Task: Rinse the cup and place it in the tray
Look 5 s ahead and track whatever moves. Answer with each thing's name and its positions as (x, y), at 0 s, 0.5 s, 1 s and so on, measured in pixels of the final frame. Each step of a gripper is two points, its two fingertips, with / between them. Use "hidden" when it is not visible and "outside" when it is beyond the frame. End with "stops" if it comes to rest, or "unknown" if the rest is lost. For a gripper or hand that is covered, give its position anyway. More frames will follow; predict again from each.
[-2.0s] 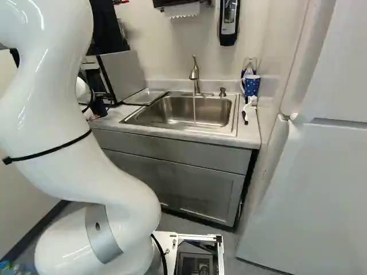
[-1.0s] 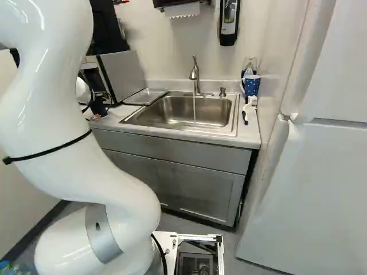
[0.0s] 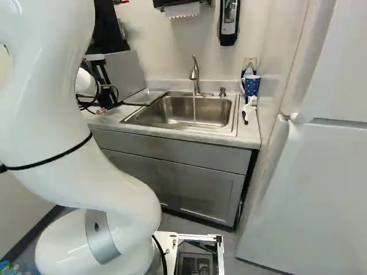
dark cup: (108, 99) (114, 94) (123, 90) (132, 87) (141, 85) (150, 83) (158, 82) (167, 81) (173, 81) stops
robot gripper: (102, 92)/(116, 91) (108, 87)/(122, 87) (117, 84)/(131, 84) (126, 81)/(140, 81) (135, 80)/(149, 80) (144, 78)/(158, 78) (152, 77)/(166, 78) (160, 77)/(175, 78) (167, 77)/(181, 77) stops

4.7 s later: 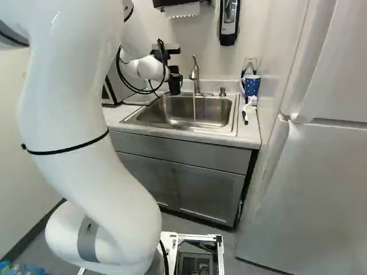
dark cup: (174, 81) (174, 84) (173, 88) (173, 92) (174, 95) (174, 98) (175, 101) (180, 102) (186, 103) (191, 104) (193, 104)
robot gripper: (168, 77)/(182, 77) (168, 81)/(182, 81) (167, 85)/(181, 85) (167, 89)/(181, 89) (168, 92)/(182, 93) (168, 95)/(182, 96) (168, 99)/(182, 99) (174, 99)/(188, 100) (179, 100)/(194, 101) (185, 101)/(200, 102) (187, 101)/(202, 103)

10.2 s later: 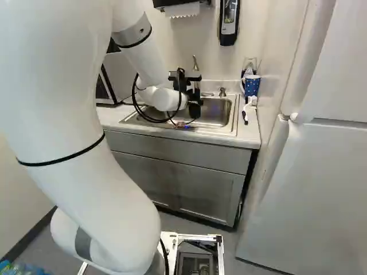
dark cup: (194, 104) (194, 104) (192, 103) (185, 103) (177, 101) (172, 99) (169, 94) (167, 91) (165, 87) (164, 82) (164, 80)
robot gripper: (188, 101)/(202, 102) (188, 101)/(202, 102) (185, 101)/(200, 102) (178, 100)/(193, 101) (171, 99)/(186, 100) (166, 96)/(180, 97) (163, 91)/(178, 92) (161, 87)/(176, 88) (160, 83)/(174, 84) (158, 77)/(173, 78) (158, 76)/(173, 77)

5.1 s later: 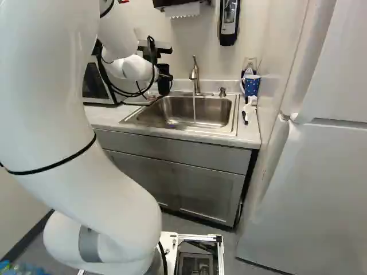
robot gripper: (158, 76)/(173, 77) (159, 74)/(172, 80) (160, 73)/(171, 82) (161, 72)/(169, 83) (163, 71)/(168, 85) (165, 70)/(167, 84) stops

